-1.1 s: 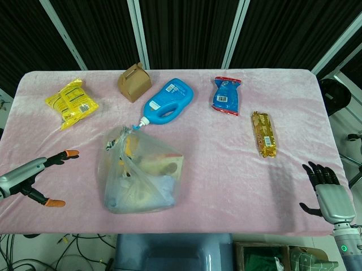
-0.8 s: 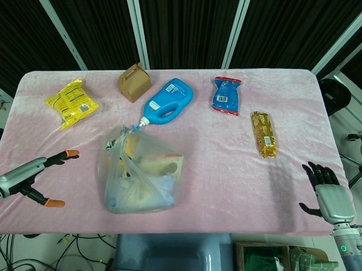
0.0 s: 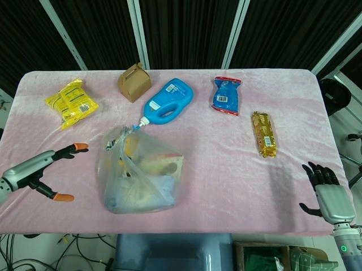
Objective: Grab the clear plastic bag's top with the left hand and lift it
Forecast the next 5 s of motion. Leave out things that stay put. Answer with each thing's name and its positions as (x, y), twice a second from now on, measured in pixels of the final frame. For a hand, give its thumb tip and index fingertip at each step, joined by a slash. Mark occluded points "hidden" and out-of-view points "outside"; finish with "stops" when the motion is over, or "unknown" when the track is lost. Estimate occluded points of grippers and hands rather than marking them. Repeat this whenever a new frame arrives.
clear plastic bag of groceries: (141, 173) (141, 173) (141, 173) (141, 173) (142, 173) (143, 173) (145, 173) (148, 173) (159, 170) (179, 165) (173, 168)
left robot hand: (74, 198)/(88, 146) (94, 187)/(108, 135) (114, 184)/(127, 132) (122, 184)/(137, 132) (129, 187)/(146, 138) (145, 189)/(162, 139) (162, 186)/(174, 139) (176, 181)/(182, 140) (180, 172)/(182, 135) (175, 155)/(173, 125) (173, 139)/(164, 123)

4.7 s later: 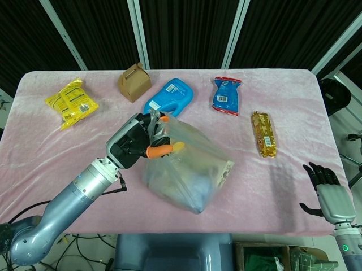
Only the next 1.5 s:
clear plastic bag of groceries: (187, 163) (165, 171) (174, 171) (177, 164)
left robot hand: (172, 148)/(168, 120) (173, 133)/(161, 125) (174, 127)/(159, 124) (191, 120)/(173, 116)

